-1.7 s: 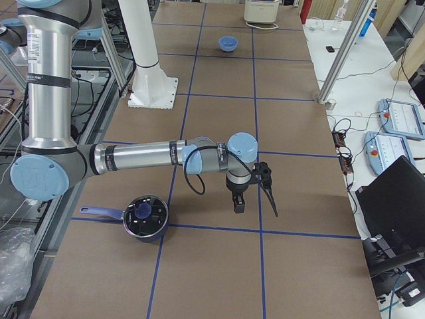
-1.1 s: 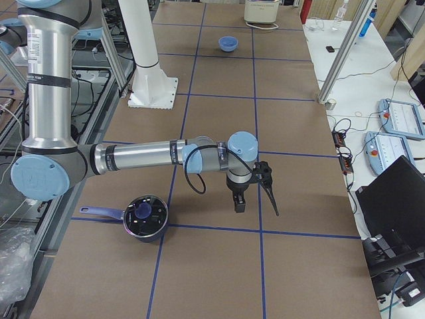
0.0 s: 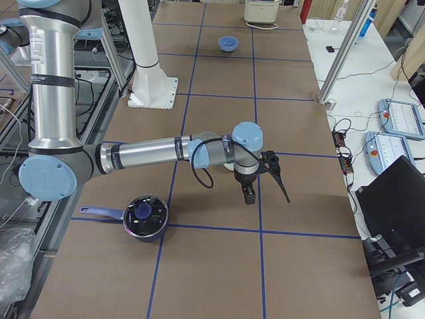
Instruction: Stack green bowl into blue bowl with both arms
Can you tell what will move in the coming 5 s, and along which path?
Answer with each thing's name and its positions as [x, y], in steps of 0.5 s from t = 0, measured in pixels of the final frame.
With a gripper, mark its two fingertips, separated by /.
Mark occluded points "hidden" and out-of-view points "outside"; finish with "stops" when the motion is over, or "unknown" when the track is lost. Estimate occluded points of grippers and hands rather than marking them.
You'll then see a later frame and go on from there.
robot's left gripper: outside outside outside outside outside/[243, 1] [244, 1]/[242, 6] [243, 3]/[241, 8] [243, 3]/[242, 8] [243, 8]/[241, 14] [242, 17]/[240, 23] [237, 29]/[234, 34]
robot's right gripper: [241, 180]/[248, 201] [243, 175]/[250, 196] [241, 167]/[247, 187] [241, 165]/[248, 184] [241, 165]/[247, 184] [241, 165]/[247, 184] [241, 165]/[247, 184] [241, 167]/[247, 186] stops

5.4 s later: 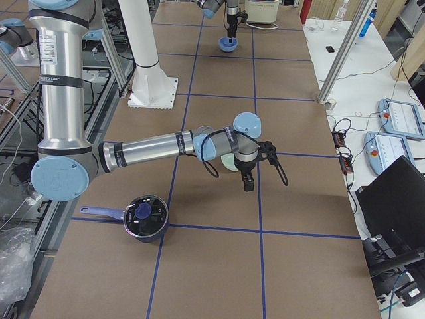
blue bowl: [228, 44] [228, 44] [229, 49] [231, 66] [233, 84] [231, 89] [229, 91] stops
robot's left gripper: [234, 35]/[231, 40] [232, 38]/[232, 38] [232, 37]/[232, 37] [237, 47]/[237, 47] [234, 73]/[234, 74] [230, 86]/[230, 87] [229, 83]/[229, 83] [229, 83]/[229, 83] [231, 78]/[230, 82] [241, 50]/[241, 56] [251, 15]/[248, 21]
robot's right gripper: [241, 170]/[247, 189] [241, 170]/[247, 189] [241, 170]/[247, 189] [241, 170]/[247, 189] [241, 170]/[247, 189] [242, 170]/[247, 189] [242, 169]/[247, 188] [242, 169]/[248, 188] [242, 169]/[248, 188] [244, 165]/[249, 184] [247, 150]/[253, 167]

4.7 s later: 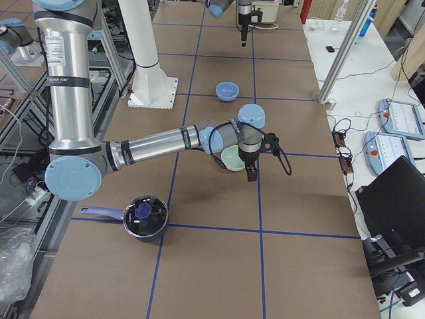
green bowl: [234, 158] [234, 158] [234, 158] [234, 158] [234, 158] [239, 149] [245, 116] [246, 89] [232, 84] [229, 85] [228, 88]
robot's left gripper: [245, 39]/[243, 45] [251, 6]/[248, 12] outside outside outside outside outside stops
robot's right gripper: [245, 161]/[250, 180] [246, 146]/[253, 163] [241, 150]/[248, 166] [238, 159]/[245, 172] [237, 167]/[239, 171] [241, 161]/[241, 162] [249, 124]/[249, 125] [241, 95]/[241, 95] [228, 90]/[228, 90] [226, 93]/[226, 93] [226, 95]/[226, 95]

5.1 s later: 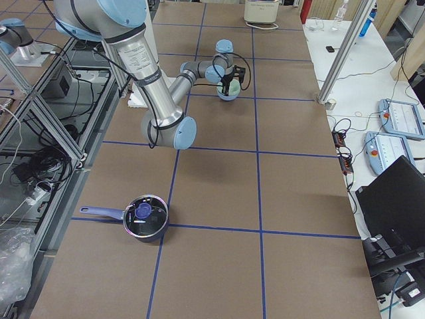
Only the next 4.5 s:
robot's right gripper: [226, 95]/[226, 95] [226, 96]/[226, 97] [229, 91]/[228, 97] [250, 96]/[250, 109] [272, 129]/[277, 144] [271, 169]/[277, 188] [245, 206]/[248, 229] [234, 217]/[235, 240] stops

